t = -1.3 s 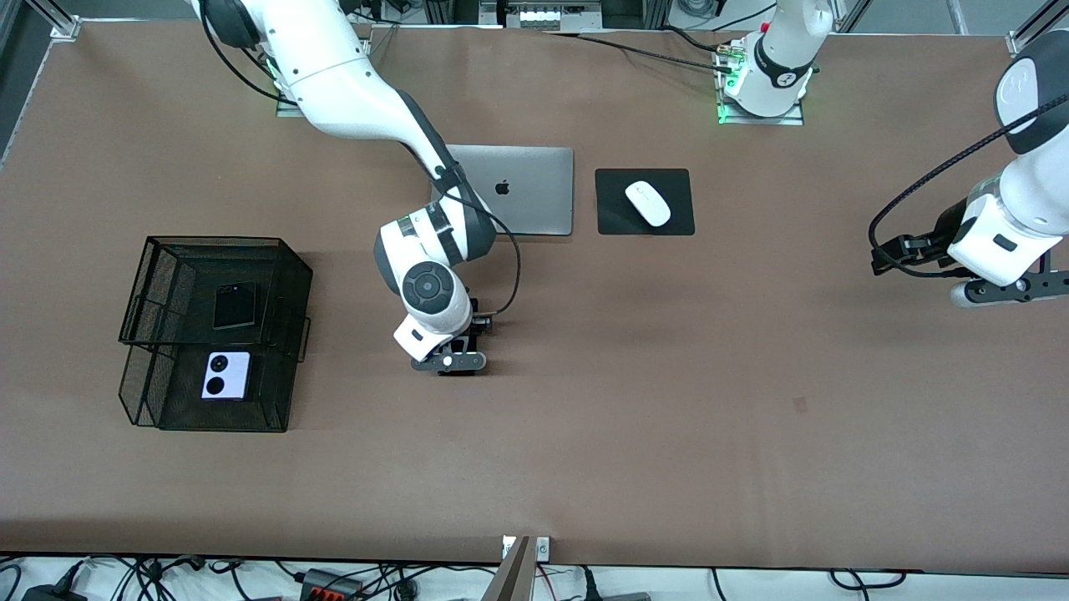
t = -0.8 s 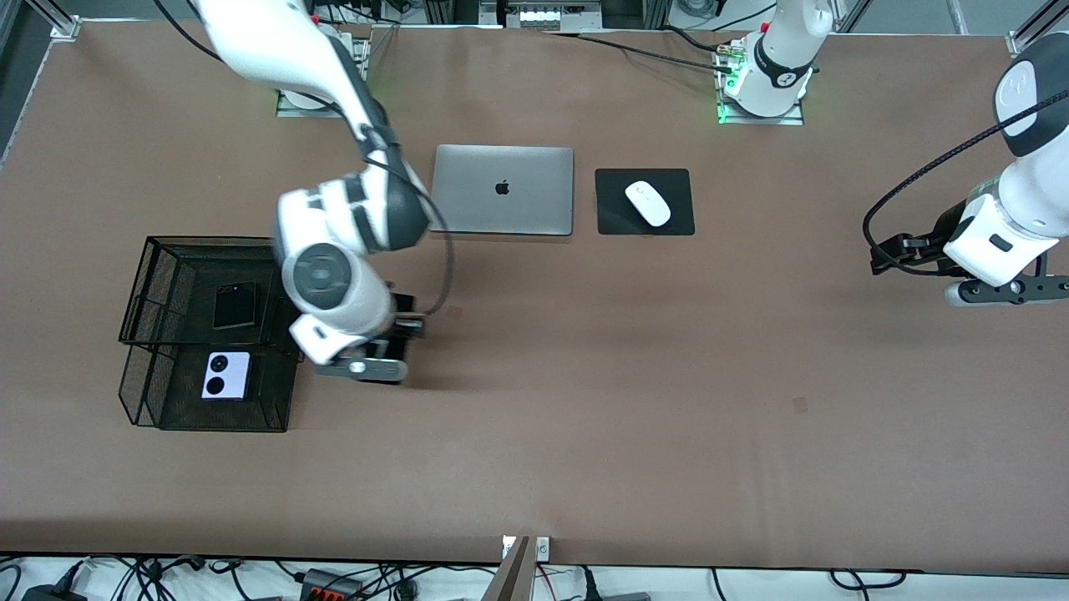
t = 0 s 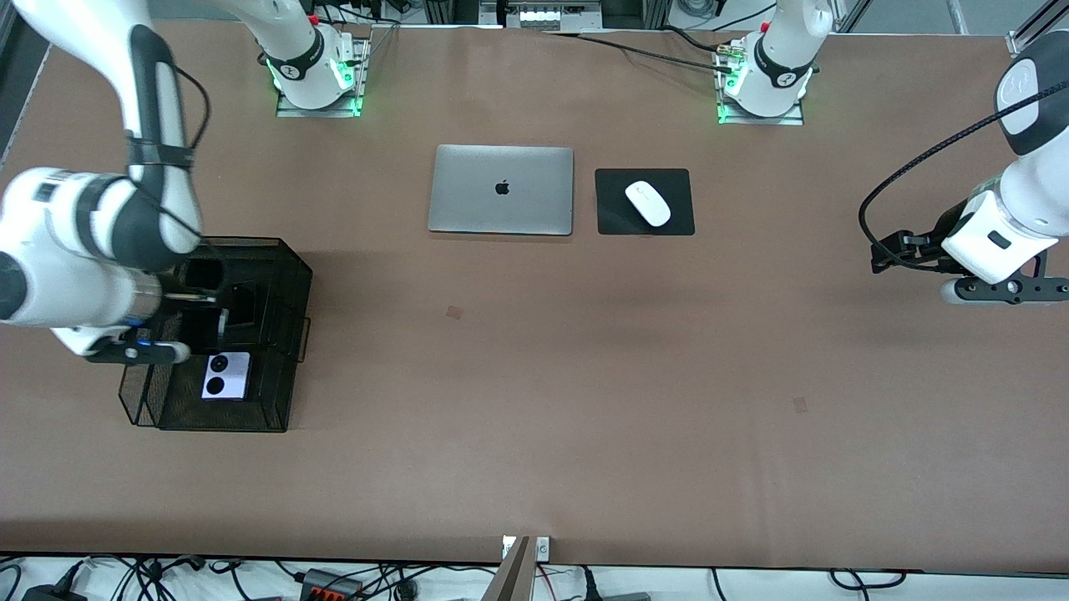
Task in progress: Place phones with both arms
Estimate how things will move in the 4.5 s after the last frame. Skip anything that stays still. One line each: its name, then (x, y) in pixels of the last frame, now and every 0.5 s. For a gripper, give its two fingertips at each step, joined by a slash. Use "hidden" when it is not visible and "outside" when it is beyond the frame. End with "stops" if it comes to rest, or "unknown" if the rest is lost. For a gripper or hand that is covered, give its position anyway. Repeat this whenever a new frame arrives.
robot's right gripper: (187, 300)/(229, 301) (160, 284)/(200, 285) (159, 290)/(199, 290) (155, 293)/(194, 293) (131, 308)/(183, 309) (85, 302)/(147, 302) (75, 296)/(140, 296) (85, 295)/(149, 295) (51, 275)/(116, 277) (58, 254)/(122, 258)

